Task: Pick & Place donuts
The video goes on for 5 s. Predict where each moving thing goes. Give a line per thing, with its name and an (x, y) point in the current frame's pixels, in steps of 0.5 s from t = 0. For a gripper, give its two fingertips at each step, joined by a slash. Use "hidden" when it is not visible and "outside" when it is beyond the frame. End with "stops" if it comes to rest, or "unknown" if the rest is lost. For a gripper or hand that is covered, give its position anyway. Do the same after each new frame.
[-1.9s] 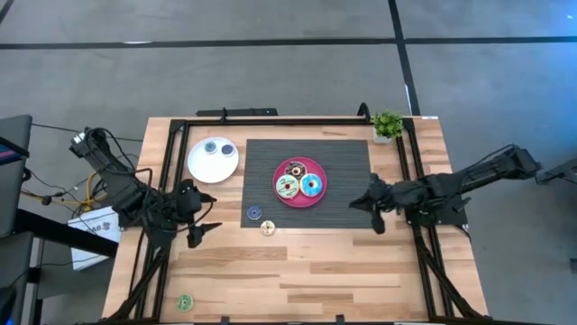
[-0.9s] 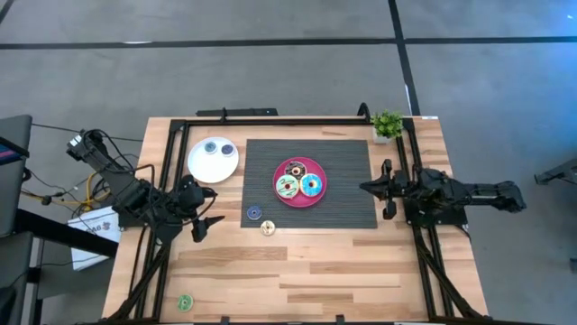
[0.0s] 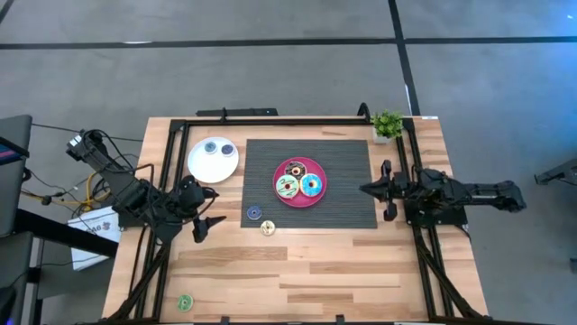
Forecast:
robot's left gripper: (220, 195)/(226, 216) (224, 216)/(228, 236) (230, 221)/(240, 238) (224, 241)/(240, 248) (192, 282)/(211, 292) (179, 294)/(196, 308) (177, 297)/(192, 312) (175, 297)/(191, 311) (175, 304)/(188, 317) (177, 304)/(188, 314) (180, 303)/(191, 311)

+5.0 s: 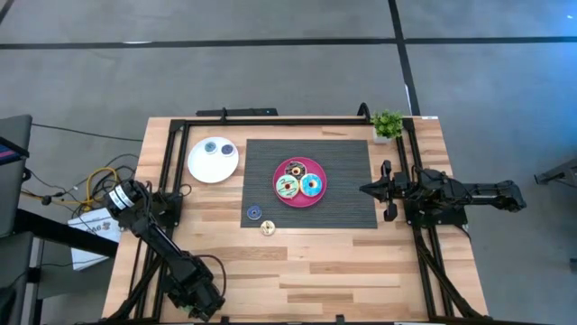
small green donut: (186, 305) (188, 304) (190, 303) (191, 303) (198, 291) (214, 260) (226, 224) (224, 179) (215, 161) stops
robot's left gripper: (180, 303)/(191, 311) (180, 300)/(194, 310) (183, 296)/(198, 309) (186, 296)/(199, 307) (187, 297)/(198, 306) (203, 284)/(214, 291) (224, 224)/(236, 228) (222, 181)/(233, 182) (210, 165)/(221, 165) (206, 163)/(217, 164) (208, 161)/(219, 163)

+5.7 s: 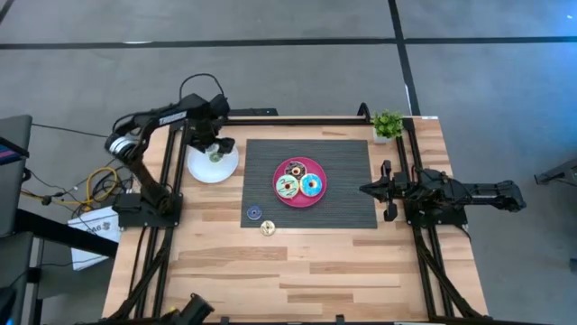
small dark blue donut: (254, 213) (254, 213) (254, 213) (254, 213) (254, 213) (254, 213) (254, 213) (257, 214) (257, 214) (256, 212) (244, 201)
robot's left gripper: (204, 155)/(221, 159) (213, 139)/(231, 145) (237, 177)/(252, 189) (242, 194)/(253, 210) (249, 203)/(259, 219) (251, 202)/(260, 218) (255, 203)/(261, 220) (256, 204)/(262, 221) (256, 206)/(261, 220) (256, 208)/(261, 219) (252, 197)/(257, 208)

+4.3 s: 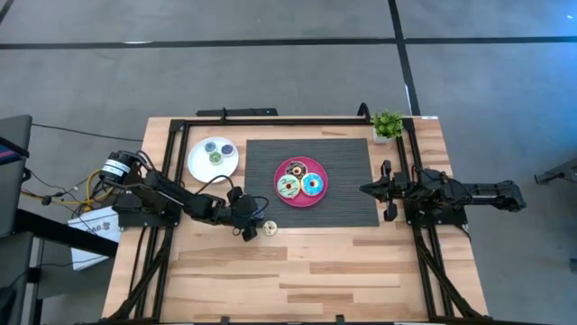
small dark blue donut: (257, 213) (255, 210) (227, 187) hidden hidden hidden hidden hidden hidden hidden (205, 164)
robot's left gripper: (256, 207)/(261, 219) (256, 205)/(260, 216) (230, 180)/(238, 188) (198, 173)/(209, 176) (199, 170)/(211, 172) (194, 161)/(206, 162) (195, 159)/(206, 160) (194, 161)/(209, 162) (201, 156)/(218, 159) (209, 155)/(225, 160) (242, 190)/(251, 206)

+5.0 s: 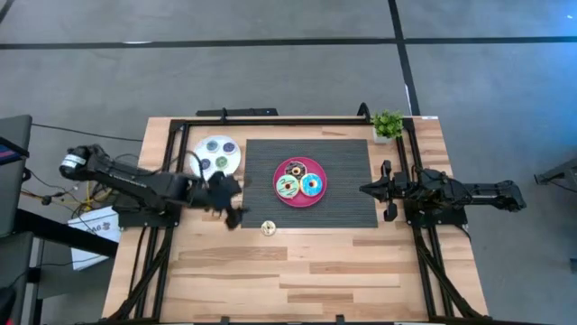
small cream donut: (268, 227) (268, 227) (268, 227) (268, 227) (269, 227) (270, 227) (271, 226) (273, 204) (248, 162) hidden hidden
robot's left gripper: (242, 190)/(251, 206) (256, 216)/(260, 235) (268, 218)/(269, 238) (268, 215)/(268, 234) (275, 217)/(275, 236) (272, 218)/(272, 237) (271, 223)/(272, 235) (274, 203)/(277, 213) (223, 155)/(232, 159) (211, 168)/(220, 169) (197, 156)/(206, 156)

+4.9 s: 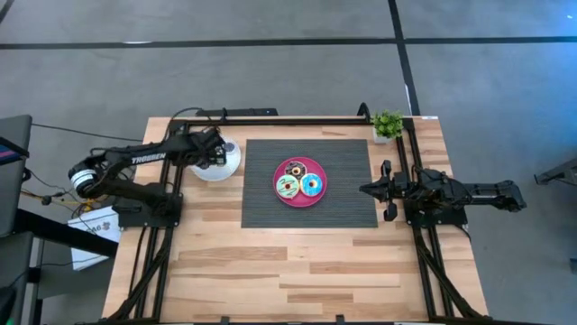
robot's left gripper: (200, 158)/(209, 158) (194, 154)/(203, 154) (198, 153)/(208, 152) (200, 150)/(213, 151) (211, 145)/(223, 145) (248, 168)/(252, 181) (250, 180)/(251, 197) (242, 213)/(241, 213) (224, 196)/(224, 196) (224, 203)/(224, 203) (225, 195)/(225, 195)

